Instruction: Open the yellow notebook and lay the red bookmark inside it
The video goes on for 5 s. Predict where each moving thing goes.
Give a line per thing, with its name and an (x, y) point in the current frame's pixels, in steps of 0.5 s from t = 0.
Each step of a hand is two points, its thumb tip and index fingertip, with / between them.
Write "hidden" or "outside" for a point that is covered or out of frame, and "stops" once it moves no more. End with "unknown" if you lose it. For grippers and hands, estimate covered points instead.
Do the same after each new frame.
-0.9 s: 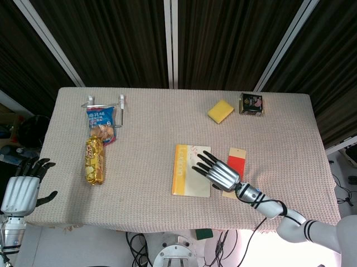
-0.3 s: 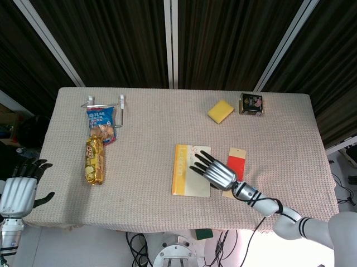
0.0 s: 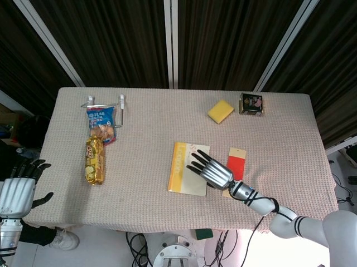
yellow notebook: (189, 169) (182, 163) (178, 161) (198, 166) (200, 167) (192, 164) (182, 162) (177, 163) stops
right robot hand: (207, 184)/(186, 166) (197, 178)/(184, 166) (187, 177)/(181, 169) (210, 175)/(202, 171) (197, 175)/(189, 173) (167, 177)/(159, 174) (147, 175)/(139, 172) (140, 178)/(132, 176) (146, 169)/(125, 165) (228, 166)/(208, 154) (233, 175)/(224, 170)

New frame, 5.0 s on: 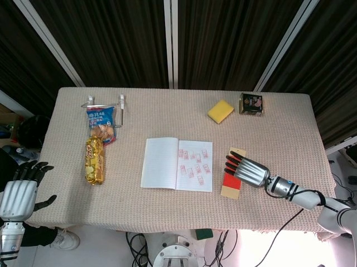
red bookmark with tan ends: (234, 174) (234, 174) (236, 174) (221, 167) (199, 166) (189, 164) (185, 164) stops
left robot hand: (56, 196)/(54, 167) (54, 198)/(51, 169) (53, 199)/(50, 170) (54, 199)/(51, 170) (52, 200)/(49, 171) stops
right robot hand: (233, 175)/(224, 170) (230, 177)/(222, 172) (231, 177)/(223, 173) (217, 173)/(208, 169) (194, 173)/(186, 169) (184, 172)/(175, 167) (185, 169)/(172, 163) (193, 158)/(178, 147) (198, 152)/(179, 135) (197, 153)/(177, 133) (196, 156)/(176, 137)

